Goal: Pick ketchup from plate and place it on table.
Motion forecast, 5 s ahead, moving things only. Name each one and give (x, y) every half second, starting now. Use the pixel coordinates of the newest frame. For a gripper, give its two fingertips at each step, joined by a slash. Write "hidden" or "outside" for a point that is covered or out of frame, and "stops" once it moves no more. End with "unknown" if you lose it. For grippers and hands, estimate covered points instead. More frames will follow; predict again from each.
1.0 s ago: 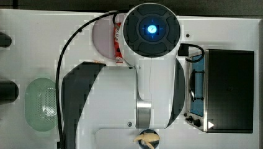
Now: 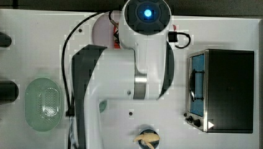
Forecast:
red ketchup bottle: (120, 43) (120, 43) (120, 43) (120, 43) (120, 43) hidden hidden (115, 35) hidden (143, 68) hidden
gripper: (143, 61)/(123, 45) (137, 56)/(119, 47) (135, 46)/(117, 41) (129, 41)/(112, 39) (126, 43)/(110, 42) (123, 42)/(112, 41) (124, 40)/(112, 38) (128, 36)/(115, 34) (137, 31)/(121, 26) (154, 65)/(140, 59) (147, 91)/(135, 86)

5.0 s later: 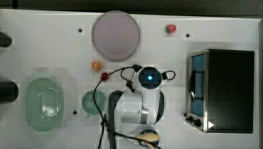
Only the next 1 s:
gripper: (146, 92)/(135, 88) (147, 94)/(131, 88) (151, 88)/(133, 79)

